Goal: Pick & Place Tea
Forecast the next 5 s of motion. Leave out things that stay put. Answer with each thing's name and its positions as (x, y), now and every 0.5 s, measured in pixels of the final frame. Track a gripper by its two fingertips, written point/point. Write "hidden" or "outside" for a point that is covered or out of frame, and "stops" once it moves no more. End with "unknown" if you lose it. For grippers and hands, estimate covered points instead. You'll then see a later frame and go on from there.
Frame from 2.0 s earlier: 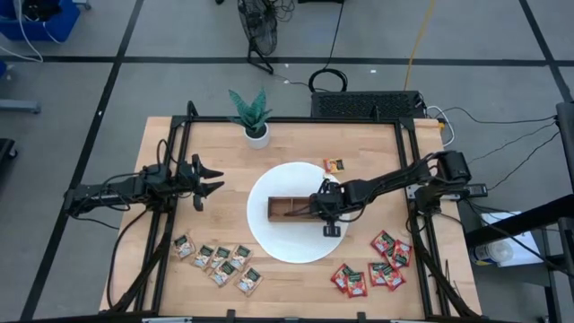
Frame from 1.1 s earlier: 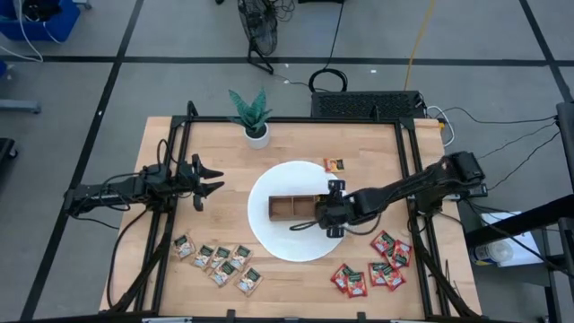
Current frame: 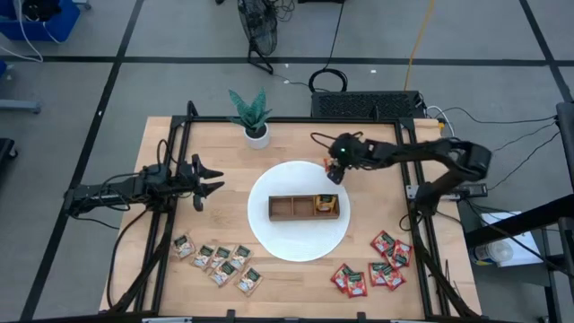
yellow tea packet: (334, 166) hidden hidden hidden hidden hidden (325, 198) (326, 201) stops
robot's right gripper: (326, 165)/(333, 153) (338, 168)/(346, 158) (344, 158)/(352, 150) (339, 168)/(346, 160) (340, 173)/(346, 166) (346, 171)/(346, 171) (333, 184)/(333, 184) (321, 209)/(321, 209) (321, 209)/(323, 201) (317, 209)/(319, 198) (327, 206)/(327, 206)

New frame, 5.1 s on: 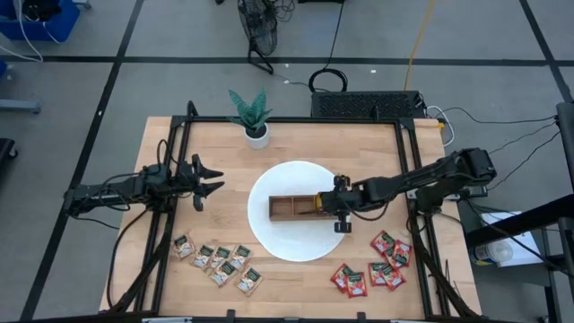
robot's right gripper: (327, 207)/(327, 207) (326, 212)/(326, 212) (324, 212)/(324, 212) (324, 216)/(324, 216) (320, 262)/(320, 262) (334, 260)/(334, 260) (344, 289)/(342, 284) (352, 254)/(357, 238) (371, 250)/(377, 237) (378, 245)/(384, 234) (384, 238)/(390, 231)

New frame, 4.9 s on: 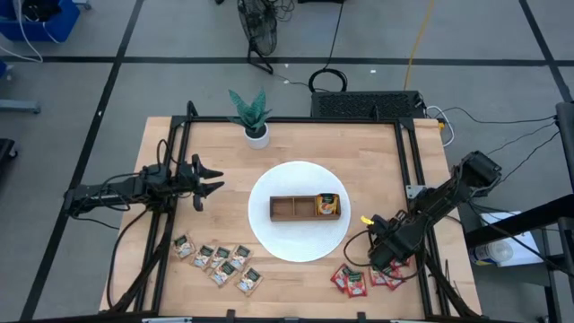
red tea packet: hidden hidden (355, 228) (308, 215) (301, 201) (302, 204) (303, 205) (304, 205) hidden hidden hidden
robot's right gripper: (382, 239)/(389, 230) (385, 236)/(386, 236) (349, 240)/(349, 240) (306, 216)/(306, 216) (299, 206)/(299, 206) (299, 208)/(300, 205) (298, 209)/(300, 203) (299, 214)/(299, 211) (298, 205)/(298, 205) (303, 209)/(303, 209) (299, 204)/(299, 204)

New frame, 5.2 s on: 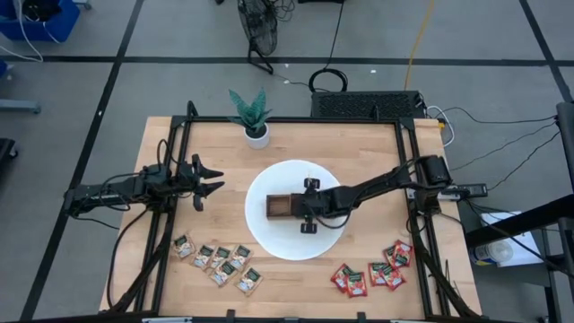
red tea packet: (356, 284) (356, 284) (356, 284) hidden hidden hidden hidden (328, 259) (300, 205) (300, 200) (300, 200)
robot's right gripper: (296, 203)/(296, 203) (295, 198)/(295, 198) (298, 219)/(298, 219) (331, 315)/(324, 305) (350, 307)/(346, 292) (356, 298)/(354, 287) (361, 295)/(361, 294) (323, 265)/(323, 265) (302, 206)/(302, 206) (299, 203)/(299, 202) (296, 199)/(297, 197)

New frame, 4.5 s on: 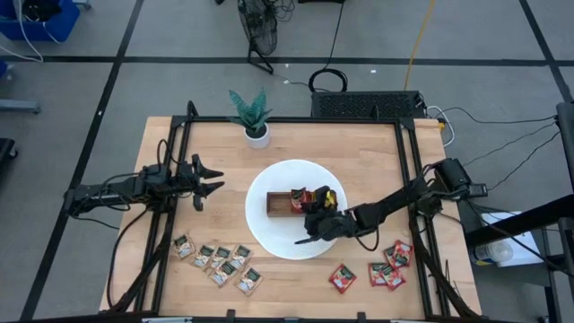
robot's right gripper: (299, 203)/(299, 202) (296, 199)/(297, 197) (295, 202)/(296, 196) (293, 209)/(293, 209) (293, 210)/(293, 210) (290, 208)/(290, 208) (298, 202)/(298, 202) (303, 200)/(303, 200) (302, 197)/(302, 197) (302, 193)/(302, 193) (302, 222)/(302, 222)

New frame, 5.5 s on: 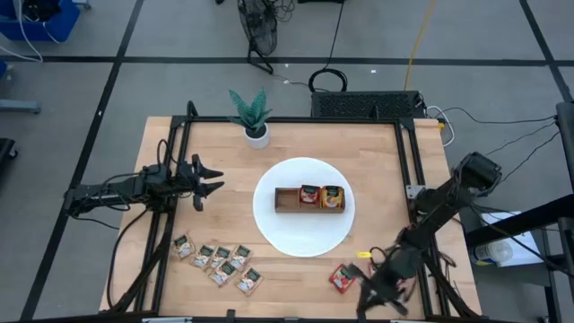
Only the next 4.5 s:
red tea packet: (343, 278) (343, 278) (343, 276) (343, 272) (343, 268) (343, 267) (342, 267) (341, 267) (341, 267) hidden
robot's right gripper: (356, 317)/(355, 316) (333, 303)/(328, 287) (344, 303)/(341, 294) (347, 278)/(347, 276) (355, 269)/(355, 269) (354, 247)/(354, 247) (338, 241)/(338, 241) (344, 274)/(344, 263) (343, 279)/(343, 269) (339, 279)/(340, 269)

